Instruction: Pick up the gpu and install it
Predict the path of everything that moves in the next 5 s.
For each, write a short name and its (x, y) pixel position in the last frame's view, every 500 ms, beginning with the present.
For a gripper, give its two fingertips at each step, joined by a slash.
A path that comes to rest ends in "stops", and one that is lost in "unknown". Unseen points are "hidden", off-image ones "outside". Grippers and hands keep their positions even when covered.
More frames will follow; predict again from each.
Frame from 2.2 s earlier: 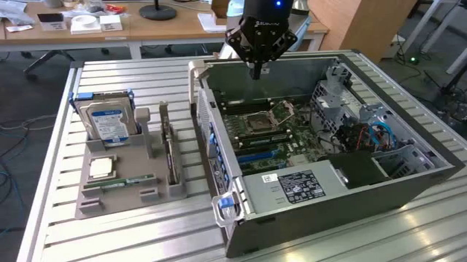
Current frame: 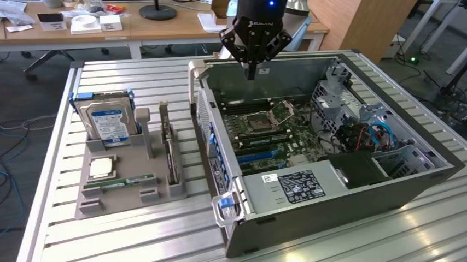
gripper: (248, 77)/(248, 77) (247, 77)/(246, 77) (245, 77)/(245, 77) (244, 77)/(244, 77) (243, 77)/(243, 77) (242, 77)/(241, 77) (240, 77)/(240, 77) stops

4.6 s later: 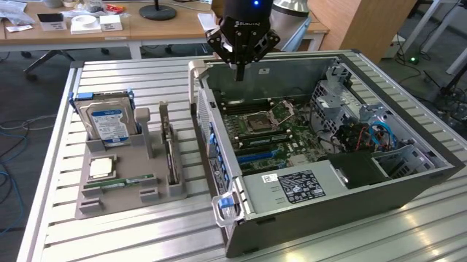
gripper: (237, 78)/(237, 78) (237, 78)/(236, 78) (236, 78)/(236, 78) (236, 78)/(236, 78) (237, 78)/(237, 78) (235, 78)/(234, 78) (230, 79)/(229, 79) (223, 79)/(223, 79) (217, 80)/(217, 80) (212, 80)/(212, 80) (212, 80)/(212, 80)

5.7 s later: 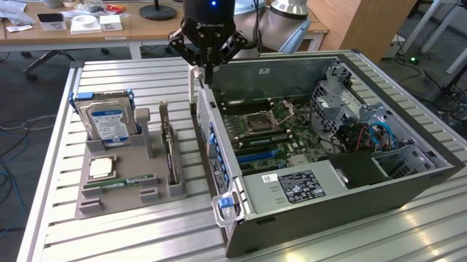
gripper: (207, 81)/(207, 81) (202, 81)/(202, 81) (199, 82)/(198, 82) (198, 82)/(198, 82) (196, 82)/(196, 82) (195, 82)/(195, 82) (194, 82)/(194, 82) stops

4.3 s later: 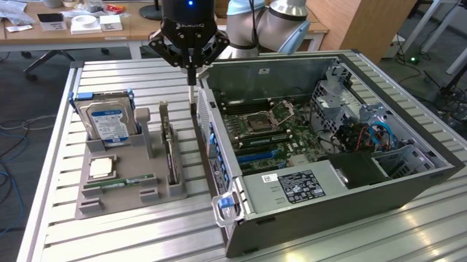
gripper: (191, 82)/(191, 82) (191, 82)/(191, 82) (191, 82)/(190, 82) (189, 82)/(189, 82) (183, 83)/(183, 83) (178, 84)/(178, 84) (173, 84)/(172, 84) (169, 84)/(168, 85) (167, 85)/(166, 85) (167, 87)/(166, 87) (166, 90)/(166, 90)

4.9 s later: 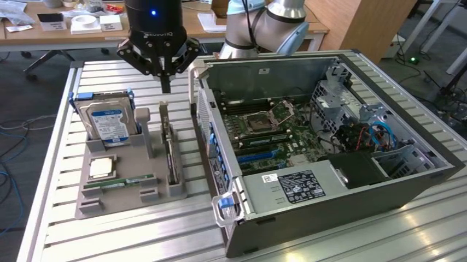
gripper: (166, 89)/(166, 89) (166, 90)/(166, 90) (165, 91)/(165, 91) (164, 91)/(164, 91) (164, 91)/(164, 91) (164, 91)/(164, 91) (164, 91)/(164, 91) (164, 91)/(164, 91) (164, 95)/(164, 95) (165, 97)/(164, 97) (165, 99)/(165, 99)

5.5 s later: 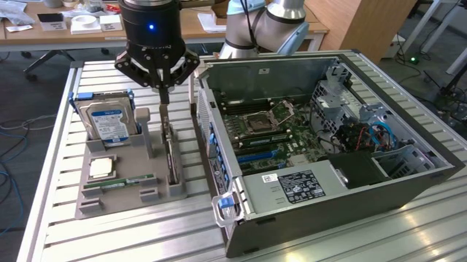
gripper: (165, 100)/(165, 100) (165, 102)/(165, 102) (166, 105)/(166, 105) (166, 109)/(166, 109) (167, 113)/(167, 113) (167, 114)/(167, 114) stops

